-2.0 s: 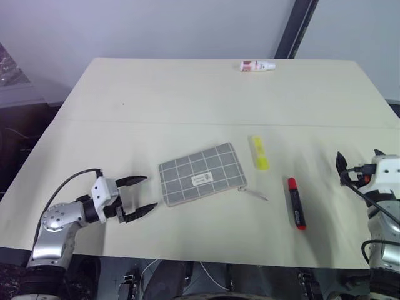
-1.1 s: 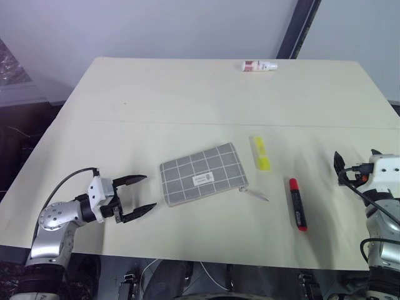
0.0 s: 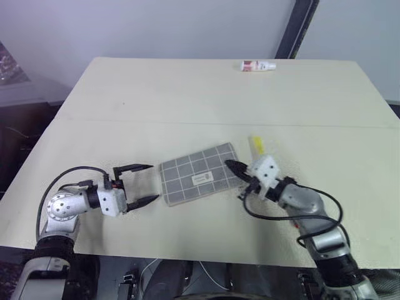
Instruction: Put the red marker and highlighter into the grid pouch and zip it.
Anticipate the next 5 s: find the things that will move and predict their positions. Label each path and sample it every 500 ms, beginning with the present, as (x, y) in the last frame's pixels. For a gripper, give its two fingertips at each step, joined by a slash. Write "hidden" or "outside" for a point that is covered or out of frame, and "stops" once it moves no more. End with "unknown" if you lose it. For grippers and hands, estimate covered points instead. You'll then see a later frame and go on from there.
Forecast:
grey grid pouch: (202, 174) (202, 174) (201, 167) (199, 158) (195, 152) (191, 144) (190, 135) (192, 132) (193, 133) (195, 137) (197, 140)
left gripper: (154, 166)/(159, 195) (171, 164)/(176, 192) (178, 169)/(177, 184) (179, 166)/(176, 174) (175, 161)/(170, 171) (171, 155)/(166, 166) (169, 146)/(162, 158) (170, 142)/(162, 155) (173, 143)/(164, 155) (175, 145)/(168, 157) (179, 148)/(173, 159)
right gripper: (224, 162)/(228, 160) (226, 164)/(230, 162) (222, 164)/(234, 153) (222, 159)/(241, 142) (225, 159)/(236, 150) (223, 154)/(231, 149) (215, 152)/(233, 143) (213, 146)/(233, 137) (218, 147)/(226, 144) (210, 152)/(213, 150) (194, 161)/(196, 158)

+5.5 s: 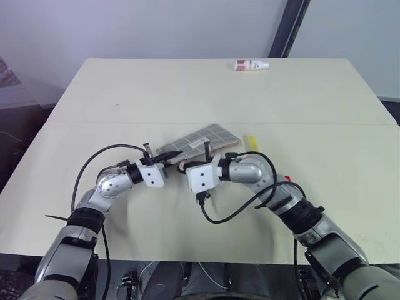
grey grid pouch: (200, 143) (199, 139) (197, 134) (200, 137) (201, 134) (210, 128) (214, 132) (216, 131) (213, 148) (212, 149) (215, 146)
yellow highlighter: (256, 152) (256, 152) (256, 152) (256, 152) (256, 127) (258, 139) (256, 137) (254, 139) (249, 157) (211, 149) (218, 145)
left gripper: (183, 151)/(179, 161) (182, 149)/(178, 158) (179, 144)/(173, 156) (183, 147)/(176, 159) (184, 144)/(176, 156) (179, 139)/(184, 144) (182, 141)/(190, 146) (183, 141)/(191, 146) (194, 151)/(189, 158) (184, 141)/(187, 149) (184, 142)/(187, 149)
right gripper: (177, 169)/(179, 165) (189, 172)/(195, 149) (227, 156)/(251, 134) (242, 155)/(258, 150) (256, 143)/(267, 138) (262, 154)/(272, 145) (261, 152)/(271, 142) (260, 153)/(269, 142) (258, 163)/(262, 153) (218, 154)/(222, 143) (236, 164)/(254, 135)

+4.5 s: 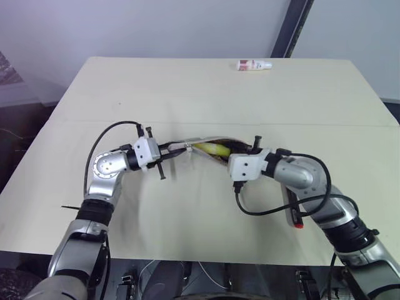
grey grid pouch: (212, 149) (215, 146) (218, 148) (220, 149) (222, 150) (226, 152) (235, 157) (241, 159) (246, 154) (233, 156) (233, 156)
yellow highlighter: (211, 149) (218, 145) (222, 147) (224, 147) (225, 149) hidden (240, 152) hidden hidden hidden hidden
red and black marker: (292, 201) (292, 201) (295, 203) (287, 181) (275, 168) (253, 162) (238, 162) hidden hidden hidden hidden
left gripper: (184, 141)/(187, 149) (184, 142)/(187, 149) (187, 145)/(191, 150) (188, 146)/(192, 151) (190, 148)/(194, 154) (203, 152)/(200, 159) (208, 151)/(207, 158) (215, 156)/(212, 164) (223, 159)/(219, 167) (217, 160)/(212, 167) (208, 157)/(210, 170)
right gripper: (218, 154)/(222, 143) (236, 164)/(254, 135) (272, 196)/(296, 190) (285, 190)/(297, 186) (281, 179)/(288, 172) (257, 165)/(260, 158) (236, 168)/(239, 159) (228, 199)/(243, 171) (211, 176)/(236, 163) (226, 168)/(230, 166) (278, 161)/(287, 152)

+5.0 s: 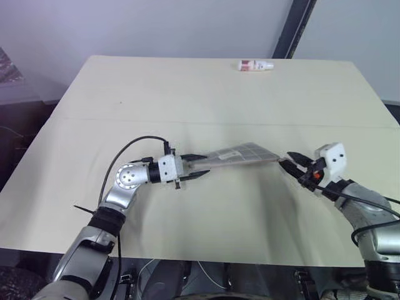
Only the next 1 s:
grey grid pouch: (233, 156) (216, 168) (216, 168)
left gripper: (208, 157)/(210, 170) (178, 129)/(193, 153) (141, 138)/(158, 154)
right gripper: (278, 161)/(287, 152) (286, 144)/(311, 129) (273, 191)/(289, 167)

